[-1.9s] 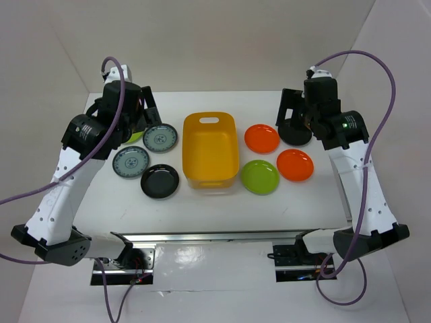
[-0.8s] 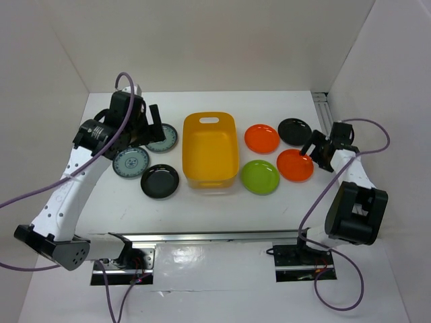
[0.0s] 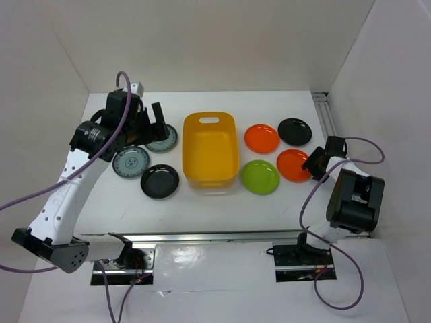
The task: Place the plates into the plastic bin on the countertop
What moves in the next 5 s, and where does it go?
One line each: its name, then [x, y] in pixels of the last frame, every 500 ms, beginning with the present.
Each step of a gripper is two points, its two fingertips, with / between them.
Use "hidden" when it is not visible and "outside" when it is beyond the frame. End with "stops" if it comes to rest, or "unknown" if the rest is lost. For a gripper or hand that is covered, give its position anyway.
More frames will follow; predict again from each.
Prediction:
orange plate: [295, 165] [295, 162] [296, 151] [252, 106] [213, 130] [209, 144] [211, 151] stops
robot's left gripper: [143, 137]/[168, 132] [142, 135]/[167, 130] [141, 135]/[166, 130] [138, 131]/[163, 125] [109, 125]/[128, 109] [111, 169]/[125, 151] [110, 175]/[123, 156] [117, 195]/[128, 176] [117, 191]/[125, 176] [120, 180]/[124, 170] [121, 176]/[121, 175]
robot's right gripper: [304, 169]/[314, 177] [310, 173]/[310, 173] [312, 159]/[312, 159] [275, 111]/[275, 111] [226, 125]/[226, 125] [223, 137]/[223, 137] [207, 133]/[228, 130] [189, 126]/[208, 121] [197, 118]/[216, 114] [202, 124]/[220, 120] [206, 118]/[225, 115]

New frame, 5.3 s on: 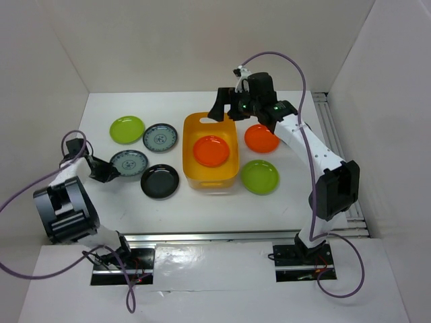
blue patterned plate: [129, 164] [149, 118] [205, 126] [209, 140] [210, 145] [211, 149] stops
green plate: [127, 129] [127, 129] hidden [127, 129] [127, 129] [127, 129] [128, 129] [129, 128] [133, 125] [143, 95] [174, 98]
robot's left gripper: [117, 175]/[118, 173] [122, 116]/[123, 115] [191, 129]/[193, 129] [195, 143]/[196, 143] [192, 139]/[212, 135] [116, 138]/[128, 120] [119, 157]/[127, 139] [120, 144]/[125, 133] [125, 137]/[125, 137] [119, 122]/[120, 121] [178, 106]/[178, 105]
robot's right gripper: [209, 115]/[227, 113] [219, 104]/[239, 103] [269, 80]/[293, 89] [268, 84]/[292, 92] [265, 85]/[289, 92] [241, 98]/[263, 99] [229, 108]/[249, 106] [226, 108]/[247, 104] [229, 105]/[251, 102] [230, 103]/[252, 100] [238, 100]/[262, 99]

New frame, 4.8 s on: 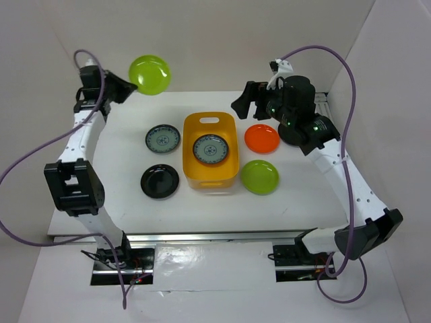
green plate: [150, 75] [208, 130] [210, 144] [210, 149] stops
orange plate: [262, 139] [262, 139] [262, 139] [262, 139] [262, 139] [262, 139] [262, 139] [260, 136] [258, 119] [240, 93] [216, 126]
robot's left gripper: [137, 87]/[137, 87] [191, 133]/[192, 133] [193, 146]/[194, 145] [191, 140]/[211, 134] [193, 119]/[213, 113] [159, 112]/[178, 102] [154, 119]/[173, 110] [146, 120]/[163, 108] [131, 136]/[146, 121] [132, 148]/[145, 133] [135, 150]/[149, 136]
robot's right gripper: [233, 103]/[255, 102] [254, 99]/[280, 101] [260, 106]/[284, 109] [266, 131]/[287, 137] [264, 147]/[281, 155] [266, 151]/[282, 160] [268, 138]/[280, 146] [275, 142]/[275, 142] [274, 118]/[275, 118] [252, 91]/[253, 91] [225, 122]/[226, 122]

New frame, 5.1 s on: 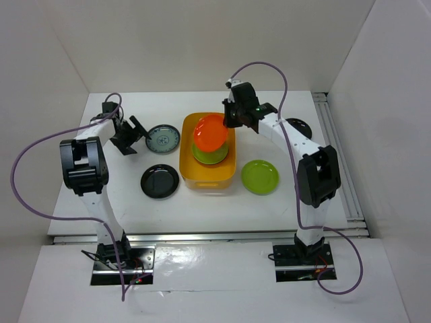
orange plate: [211, 133] [211, 140] [211, 148] stops
blue patterned plate: [163, 139] [163, 139] [163, 139] [164, 135] [156, 111] [199, 123] [209, 146] stops
robot's left gripper: [136, 152]/[150, 139] [141, 149]/[155, 137] [144, 148]/[157, 137] [151, 143]/[151, 143] [140, 121]/[141, 120] [181, 125]/[181, 125] [194, 146]/[195, 146] [188, 139]/[207, 134] [175, 116]/[192, 110] [148, 129]/[163, 119] [137, 132]/[152, 120]
robot's right gripper: [224, 123]/[225, 123] [224, 131]/[225, 130] [205, 132]/[225, 127] [200, 108]/[222, 102] [246, 100]/[269, 100] [266, 109]/[289, 113] [273, 116]/[296, 121] [290, 138]/[310, 150] [299, 144]/[314, 158] [299, 139]/[311, 152] [305, 140]/[306, 141]

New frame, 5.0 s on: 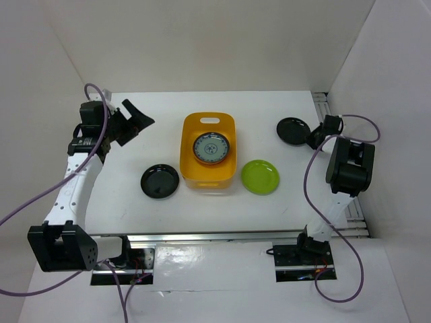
black plate: [294, 131] [279, 126] [254, 86] [213, 127] [211, 140] [211, 146] stops
black plate: [160, 181] [160, 181] [160, 181] [160, 181] [160, 181] [160, 181] [163, 178] [160, 171] [150, 140] [192, 122] [210, 140]
robot's left gripper: [137, 132]/[152, 120] [129, 152]/[142, 136] [127, 177]/[142, 160] [138, 192]/[154, 176] [141, 198]/[156, 183] [145, 196]/[158, 184] [148, 192]/[154, 186] [148, 188]/[151, 186] [129, 146]/[130, 145] [173, 127]/[174, 126] [194, 138]/[195, 138]
robot's right gripper: [305, 140]/[306, 142] [294, 132]/[294, 132] [277, 86]/[277, 86] [228, 120]/[228, 120] [222, 135]/[227, 134] [199, 130]/[218, 124] [198, 102]/[220, 95] [207, 95]/[230, 89] [245, 84]/[268, 84] [264, 96]/[287, 99] [288, 138]/[310, 147]

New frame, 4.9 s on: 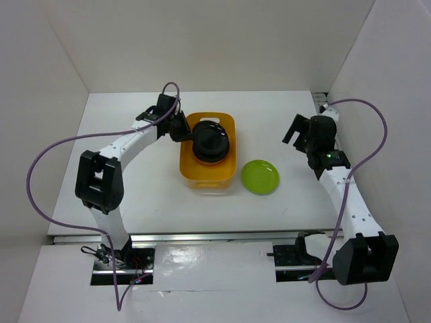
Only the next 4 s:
green plate: [260, 177] [260, 177] [260, 177] [256, 175] [264, 148] [228, 133] [218, 136] [209, 145] [209, 145]
robot's left gripper: [193, 138]/[195, 138] [190, 141]/[209, 133] [190, 113]/[209, 106] [154, 121]/[172, 110] [137, 135]/[153, 120] [127, 143]/[142, 127] [124, 143]/[139, 128] [123, 144]/[139, 128] [109, 121]/[127, 105]
robot's right gripper: [288, 134]/[310, 143] [281, 163]/[300, 174] [268, 181]/[284, 190] [273, 181]/[273, 181] [302, 138]/[302, 138] [247, 124]/[247, 124] [231, 132]/[231, 132] [207, 122]/[230, 120] [261, 82]/[289, 87]

